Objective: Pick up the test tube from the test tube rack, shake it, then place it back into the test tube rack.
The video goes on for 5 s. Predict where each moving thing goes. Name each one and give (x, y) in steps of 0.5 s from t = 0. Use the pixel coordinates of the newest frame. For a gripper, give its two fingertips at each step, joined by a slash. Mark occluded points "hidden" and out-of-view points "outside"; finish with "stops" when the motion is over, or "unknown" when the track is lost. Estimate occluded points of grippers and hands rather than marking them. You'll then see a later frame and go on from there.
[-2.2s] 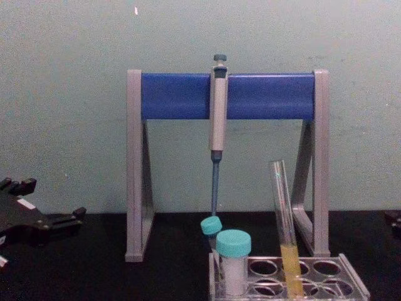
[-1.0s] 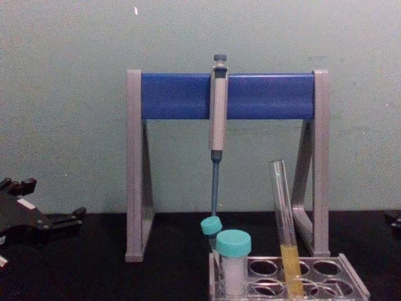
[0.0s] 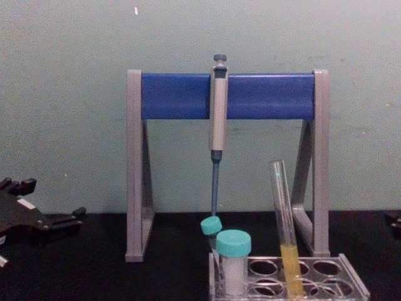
robot's right gripper: (390, 215)/outside (390, 215)/outside (382, 212)/outside (351, 209)/(394, 186) (313, 218)/(348, 193) (278, 232)/(309, 205) (263, 229)/(293, 204) (257, 223)/(287, 200) (258, 222)/(286, 201) (265, 216)/(280, 205) (270, 214)/(278, 208)

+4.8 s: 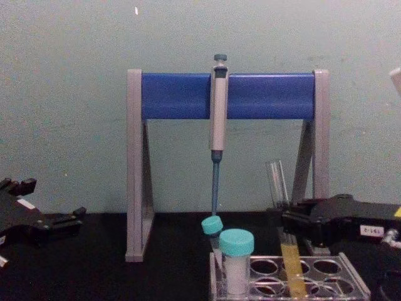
glass test tube with yellow liquid: (288, 235) (288, 235) (294, 221) (298, 185) (299, 153) (291, 139) (303, 143) (323, 163) (305, 169) (285, 153) (296, 145)
robot's right gripper: (270, 214)/(278, 208) (270, 214)/(278, 208) (280, 198)/(287, 193) (293, 164)/(301, 159) (291, 125)/(300, 121) (277, 116)/(286, 112) (298, 117)/(307, 114) (323, 135)/(332, 131) (290, 146)/(299, 141) (270, 122)/(279, 119) (287, 121)/(296, 118)

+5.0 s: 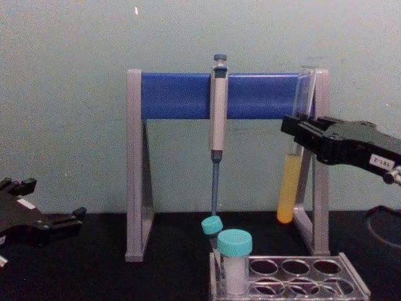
glass test tube with yellow liquid: (296, 145) (311, 151) (331, 161) (314, 181) (283, 164) (297, 152) (300, 151) (315, 151) (335, 160) (333, 169) (316, 163)
robot's right gripper: (287, 121)/(296, 118) (293, 121)/(303, 118) (318, 136)/(328, 132) (299, 154)/(308, 149) (272, 137)/(280, 133) (286, 127)/(295, 124) (289, 127)/(298, 123) (301, 125)/(311, 121) (329, 135)/(339, 131) (312, 150)/(322, 146) (271, 136)/(280, 132)

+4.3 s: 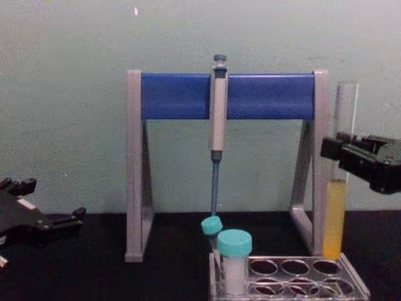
glass test tube with yellow liquid: (340, 171) (323, 166) (306, 160) (292, 155) (291, 153) (293, 154) (295, 155) (296, 157) (303, 174) (306, 191) (305, 206)
robot's right gripper: (327, 143)/(337, 139) (282, 144)/(291, 139) (274, 130)/(283, 127) (281, 131)/(290, 127) (281, 127)/(290, 124) (280, 127)/(289, 124) (280, 127)/(290, 124) (286, 130)/(295, 127) (297, 148)/(306, 144) (293, 162)/(303, 157) (292, 180)/(301, 176)

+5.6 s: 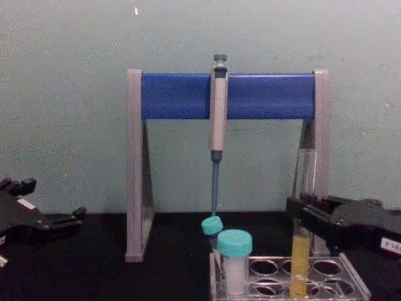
glass test tube with yellow liquid: (303, 225) (301, 235) (299, 235) (291, 234) stops
robot's right gripper: (292, 203)/(301, 199) (290, 214)/(300, 209) (290, 215)/(300, 211) (282, 219)/(304, 209) (274, 223)/(313, 205) (282, 224)/(320, 205) (353, 213)/(400, 198) (365, 249)/outside (359, 271)/outside stops

